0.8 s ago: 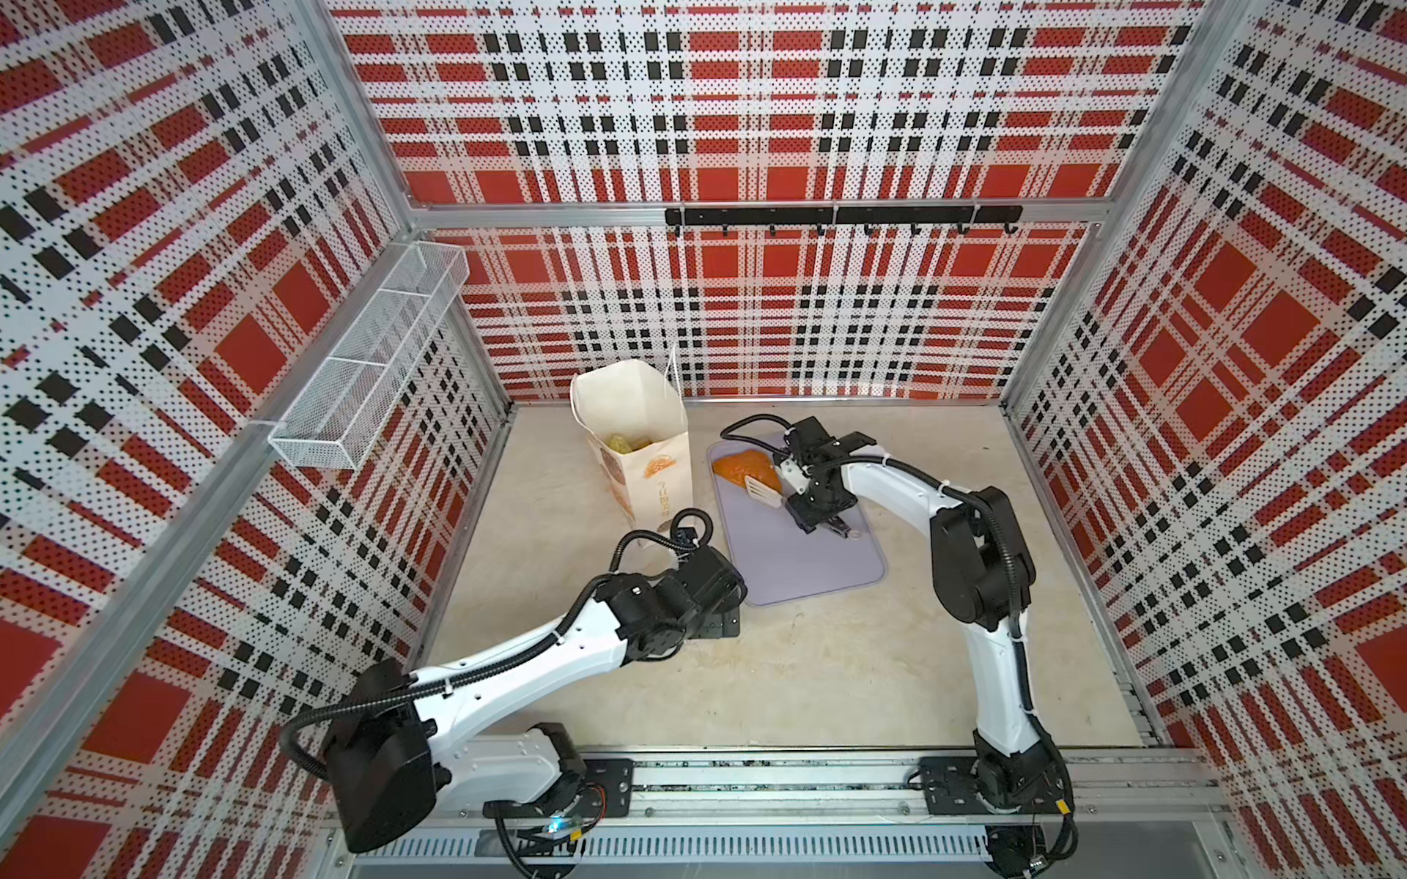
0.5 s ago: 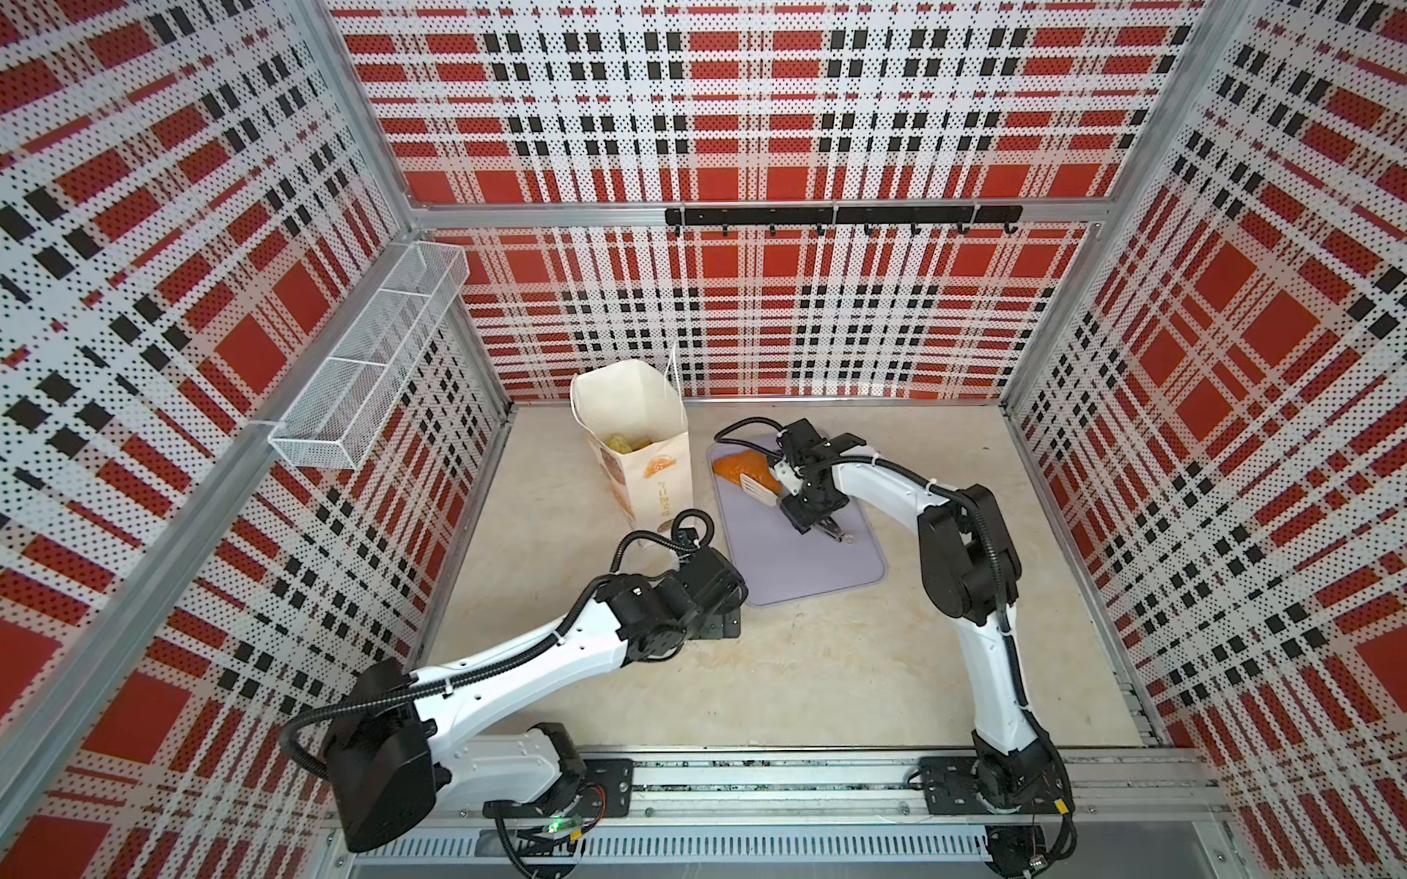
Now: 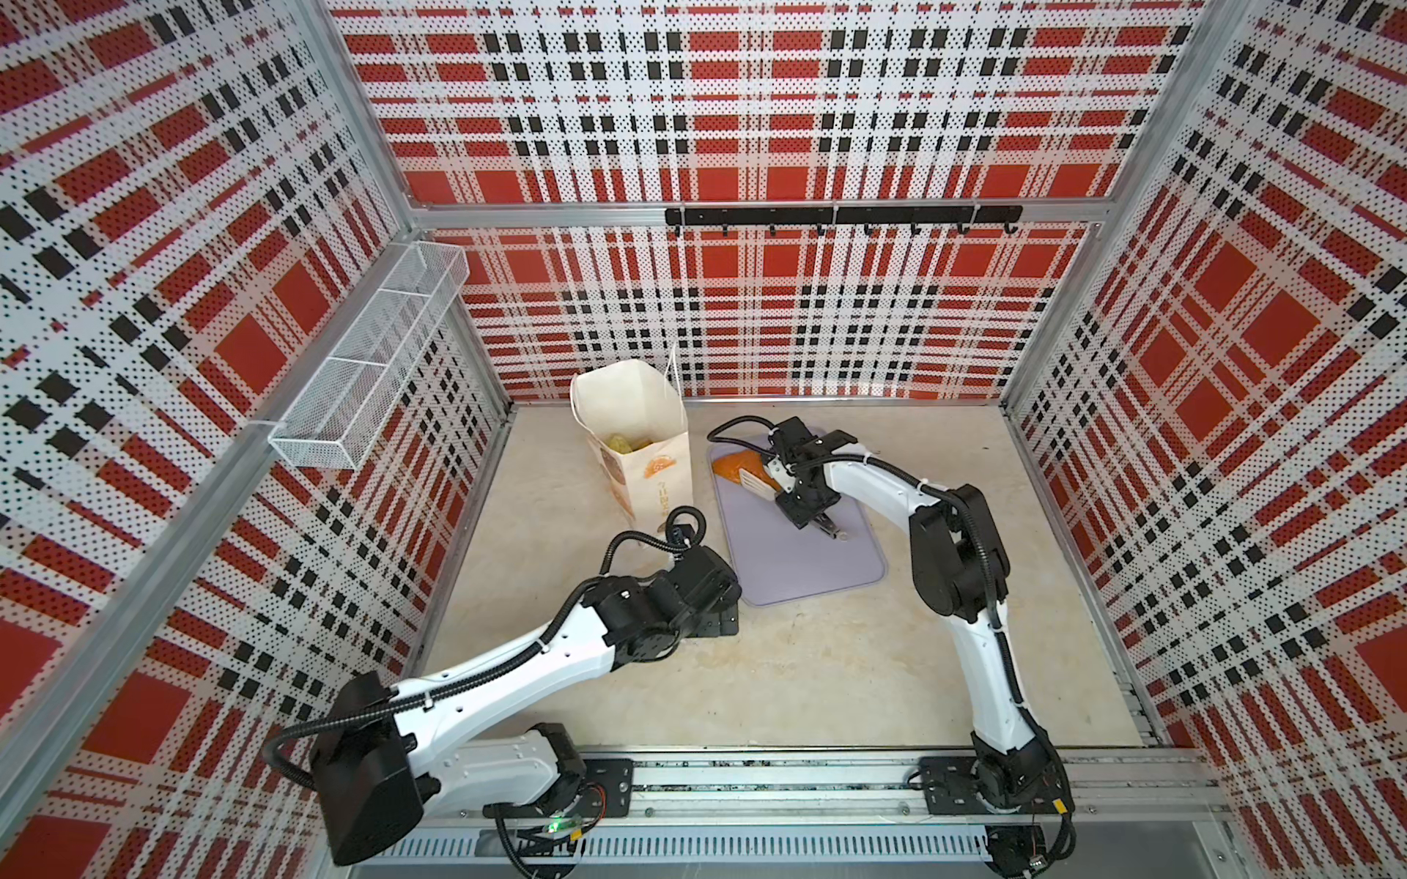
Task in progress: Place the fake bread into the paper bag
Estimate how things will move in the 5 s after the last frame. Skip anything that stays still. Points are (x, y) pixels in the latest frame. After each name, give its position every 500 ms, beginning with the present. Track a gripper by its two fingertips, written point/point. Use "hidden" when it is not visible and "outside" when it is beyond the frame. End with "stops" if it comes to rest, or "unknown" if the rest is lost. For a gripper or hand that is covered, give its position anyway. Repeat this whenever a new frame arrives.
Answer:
orange fake bread: (741, 468) (750, 476) (759, 484) (758, 485) (754, 483) (745, 439) (734, 395) (690, 382) (646, 370) (620, 368) (620, 378)
metal tongs with white tips: (787, 499) (800, 510) (813, 521) (813, 523) (809, 523) (804, 488) (795, 454) (756, 444) (716, 434) (692, 431) (691, 435)
robot's left gripper: (671, 604)/(729, 602) (659, 595)/(717, 590) (647, 583)/(706, 577) (644, 580)/(704, 576) (637, 564)/(698, 562) (619, 535)/(682, 534) (612, 509)/(677, 511) (572, 502)/(638, 495) (549, 505)/(615, 491) (552, 520)/(616, 506) (553, 523)/(616, 509)
robot's right gripper: (793, 520)/(810, 507) (806, 536)/(817, 527) (815, 543)/(827, 535) (817, 548)/(829, 540) (811, 542)/(823, 535) (804, 514)/(816, 508) (790, 478)/(804, 472) (750, 442)/(765, 435) (695, 453)/(710, 445) (680, 457)/(696, 450) (680, 461)/(704, 452)

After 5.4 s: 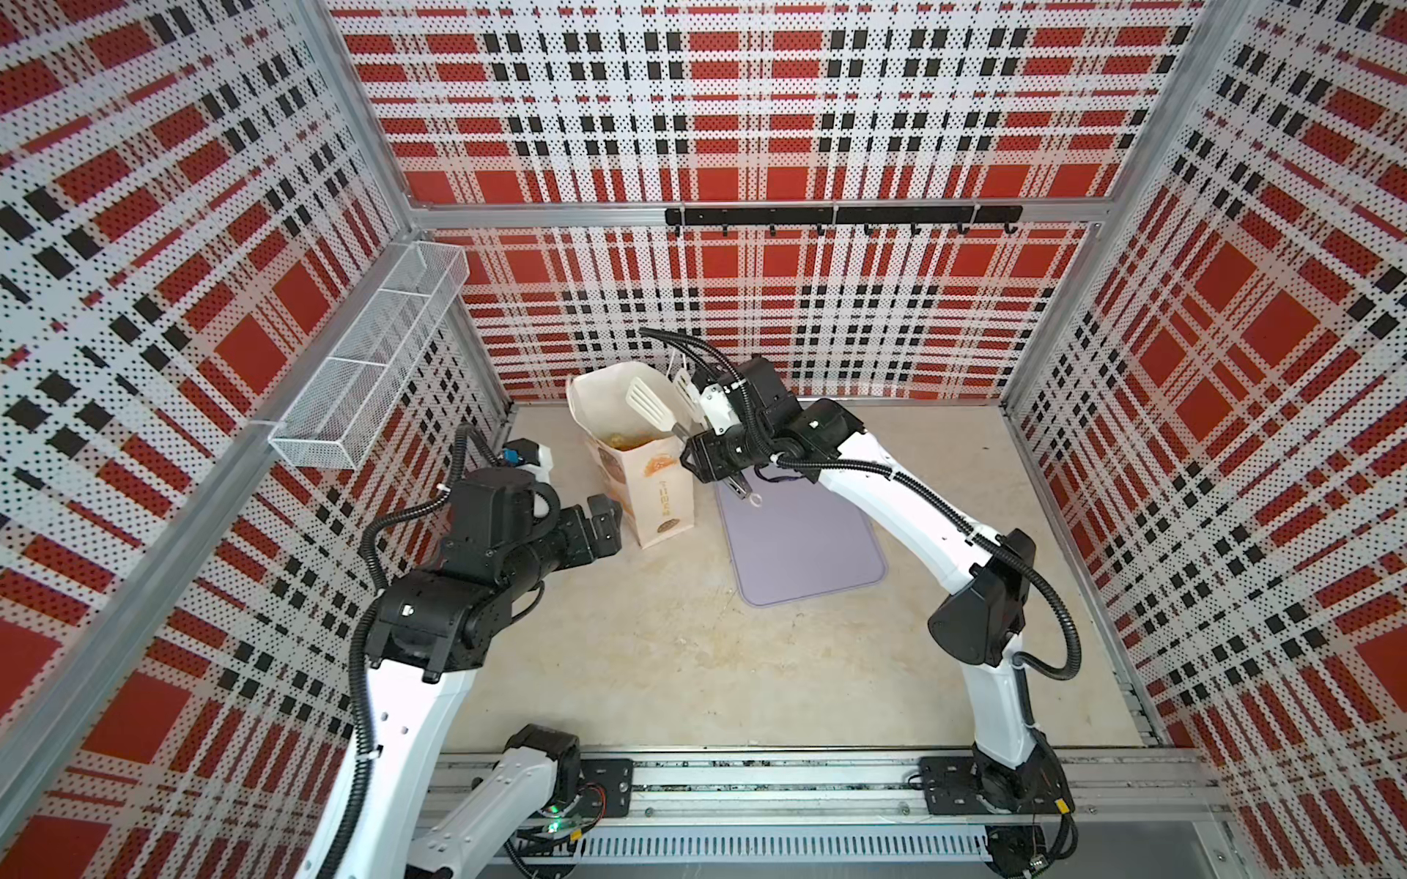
metal tongs with white tips: (695, 435) (750, 420) (816, 459) (869, 499) (915, 534) (905, 534) stops
robot's left gripper: (554, 523)/(617, 509) (563, 538)/(624, 523) (573, 544)/(635, 533) (567, 570)/(628, 553) (563, 581)/(623, 562) (564, 582)/(624, 562) (560, 594)/(619, 570) (550, 591)/(608, 566) (551, 562)/(609, 547) (544, 543)/(598, 532) (556, 509)/(610, 502)
robot's right gripper: (683, 461)/(711, 449) (735, 444)/(764, 429) (827, 485)/(856, 476) (889, 535)/(918, 532) (906, 552)/(935, 552) (899, 551)/(932, 553) (896, 545)/(946, 545) (927, 524)/(984, 523) (916, 527)/(969, 526) (914, 516)/(968, 516) (915, 515)/(968, 514)

